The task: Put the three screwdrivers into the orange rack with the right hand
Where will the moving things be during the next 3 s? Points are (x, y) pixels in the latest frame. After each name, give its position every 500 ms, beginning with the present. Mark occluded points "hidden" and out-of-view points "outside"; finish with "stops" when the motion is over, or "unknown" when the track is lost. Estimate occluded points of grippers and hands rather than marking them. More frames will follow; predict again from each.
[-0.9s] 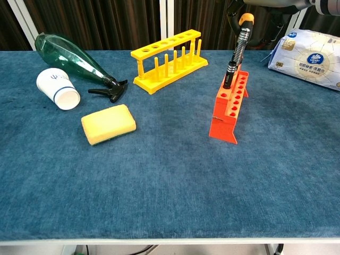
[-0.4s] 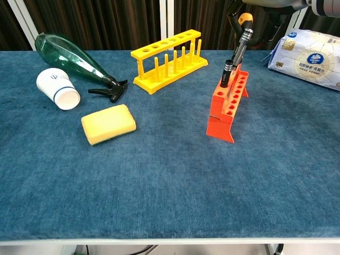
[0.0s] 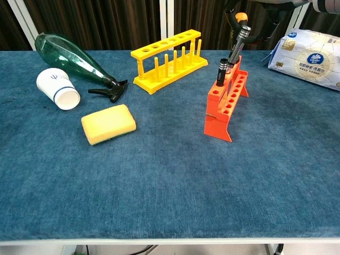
silver screwdriver: (236, 53) (233, 53) (231, 55) (230, 56) (234, 57) stops
robot's right hand: (228, 13) (224, 15) (219, 18) (218, 24) (220, 25) (222, 24) outside

